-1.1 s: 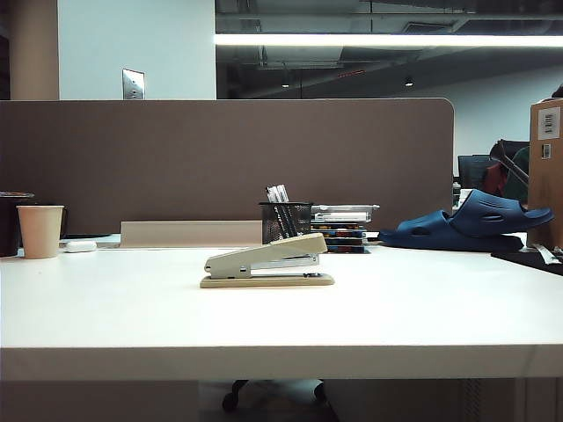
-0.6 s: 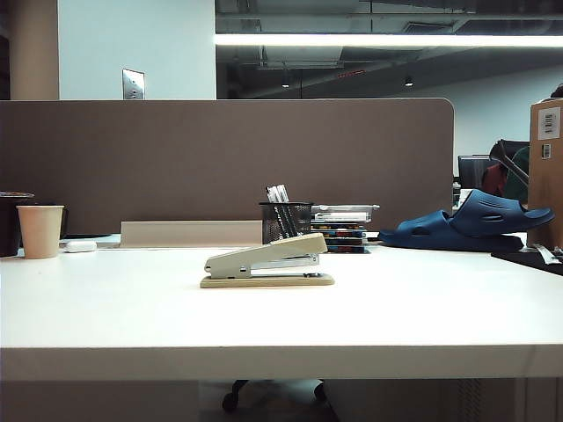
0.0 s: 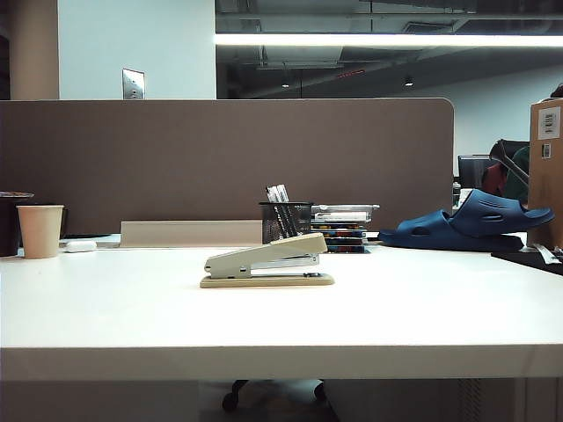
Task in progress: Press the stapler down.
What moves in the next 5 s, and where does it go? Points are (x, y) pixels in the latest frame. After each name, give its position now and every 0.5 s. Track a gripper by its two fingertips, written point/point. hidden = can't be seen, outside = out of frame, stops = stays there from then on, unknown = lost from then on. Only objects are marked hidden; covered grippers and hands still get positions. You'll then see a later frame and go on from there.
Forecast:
robot's right gripper: outside outside outside outside (419, 75)/(419, 75) (345, 136)/(345, 136) (313, 200)/(313, 200) (307, 233)/(307, 233) (308, 229)/(308, 229) (308, 238)/(308, 238) (311, 246)/(311, 246)

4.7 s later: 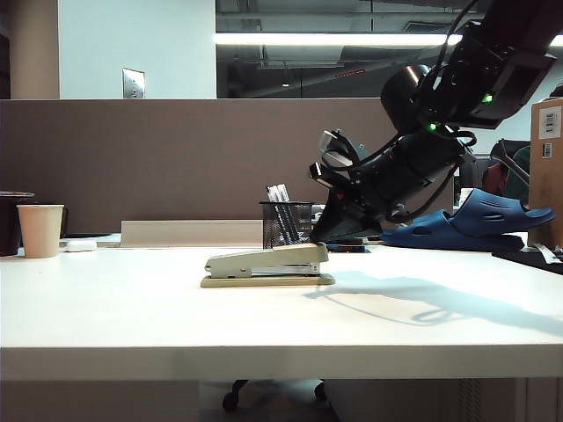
robot's right gripper: (311, 244)/(312, 244) (311, 247)/(311, 247) (311, 250)/(311, 250) (312, 251)/(312, 251) (310, 243)/(310, 243) (322, 148)/(322, 148) (441, 24)/(441, 24) outside outside outside outside

